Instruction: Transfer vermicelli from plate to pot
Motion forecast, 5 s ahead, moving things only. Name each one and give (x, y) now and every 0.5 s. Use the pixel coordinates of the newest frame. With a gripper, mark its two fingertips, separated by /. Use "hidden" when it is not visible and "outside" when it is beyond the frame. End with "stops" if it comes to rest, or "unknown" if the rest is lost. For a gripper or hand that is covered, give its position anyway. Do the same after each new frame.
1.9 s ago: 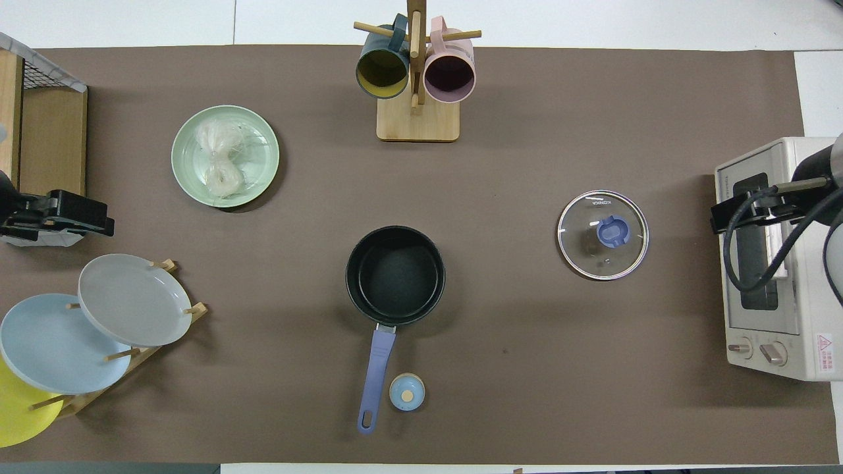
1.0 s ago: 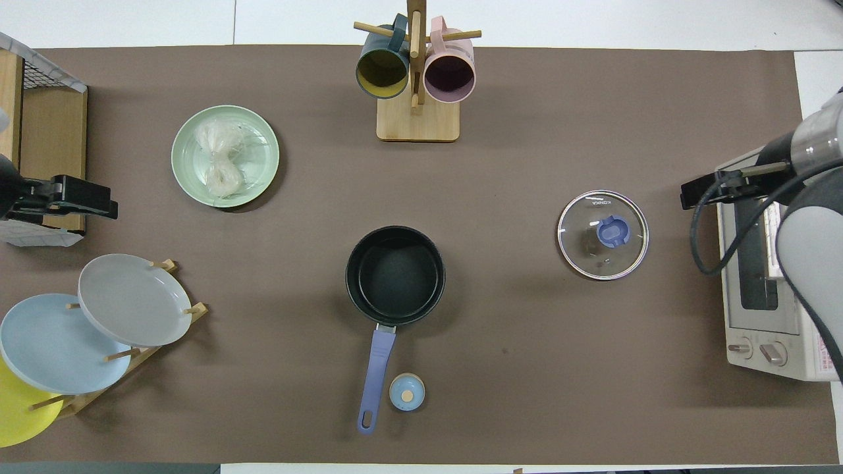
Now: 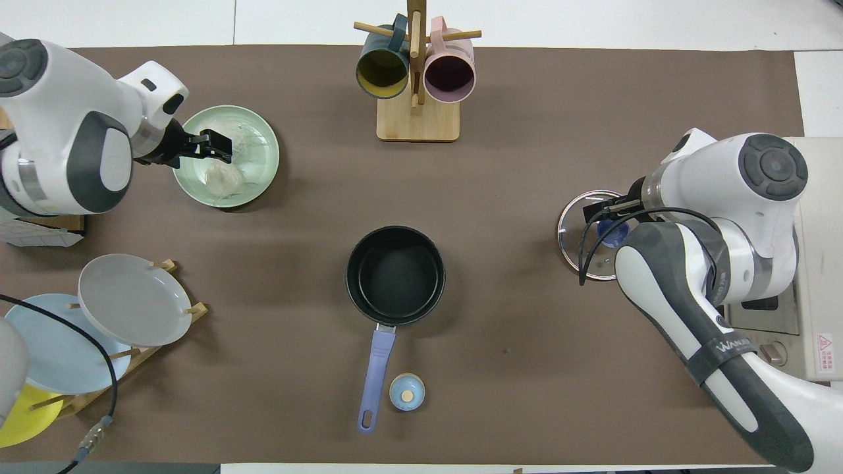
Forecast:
white vermicelli bundle: (221, 157) (221, 157) (214, 158) (206, 159) (235, 190) (344, 260) (398, 288) (396, 281) (393, 278) (391, 278) hidden
glass lid with blue knob: (602, 234) (602, 234) (602, 234) (602, 234) (601, 233) (596, 227) (598, 218) (585, 217) (572, 218) (528, 223) hidden
robot's left gripper: (233, 153)/(187, 158) (238, 155)/(194, 157) (226, 155)/(212, 156) (208, 144)/(193, 147) (243, 198)/(224, 204) (373, 278)/(355, 283) (403, 282)/(389, 287) (402, 271)/(389, 275) (386, 251)/(337, 263) (208, 229)/(144, 236) (152, 228)/(85, 232)
robot's right gripper: (639, 206)/(591, 216) (630, 216)/(584, 227) (635, 220)/(591, 232) (631, 220)/(589, 233) (623, 222)/(593, 232) (616, 211)/(585, 222) (627, 199)/(593, 211) (602, 201)/(565, 212) (601, 202)/(565, 212) (531, 216)/(492, 220) (419, 260)/(381, 259)

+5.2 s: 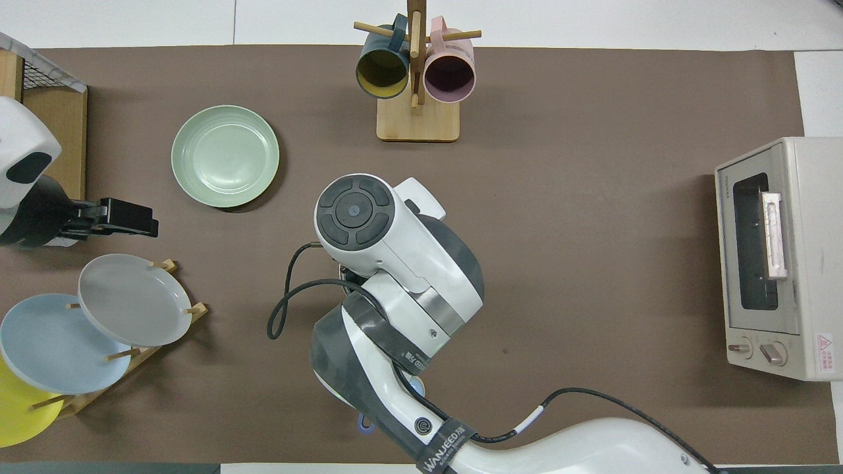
robot's left gripper: (150, 226)/(82, 230) (124, 220)/(49, 222) (122, 206)/(47, 208) (128, 210)/(54, 211) (131, 209)/(58, 213) (130, 209)/(57, 213) (128, 208)/(54, 213) (120, 208)/(46, 213) (111, 209)/(38, 212) stops
robot's right gripper: (409, 262)/(373, 260) (411, 259)/(374, 256) (410, 259)/(374, 257) (404, 267)/(368, 266) (408, 272)/(372, 270) (417, 267)/(382, 264) (417, 268)/(381, 264) (416, 268)/(381, 264) (415, 271)/(380, 265) (414, 271)/(379, 266) (440, 250)/(386, 240)

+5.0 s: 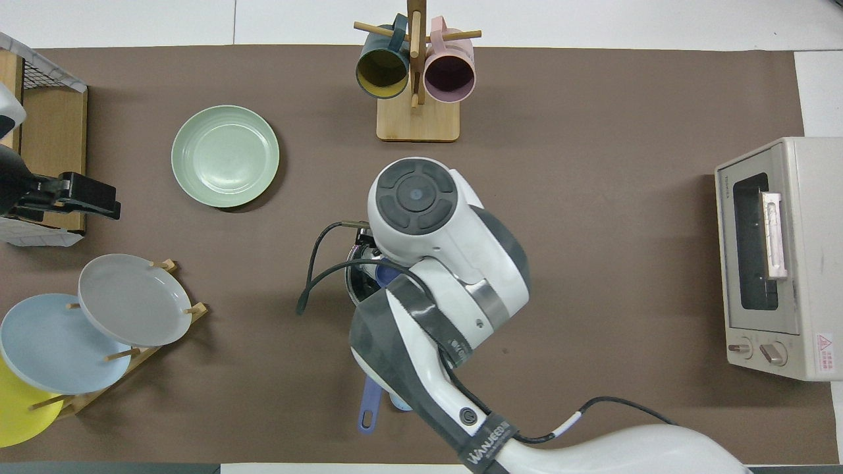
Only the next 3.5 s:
robot's right gripper: (434, 256)/(381, 246) (579, 193)/(514, 190) (736, 191)/(663, 192) (761, 214)/(690, 218) (766, 227)/(695, 231) (767, 224)/(696, 227) (777, 221)/(705, 223) (782, 215)/(709, 216)

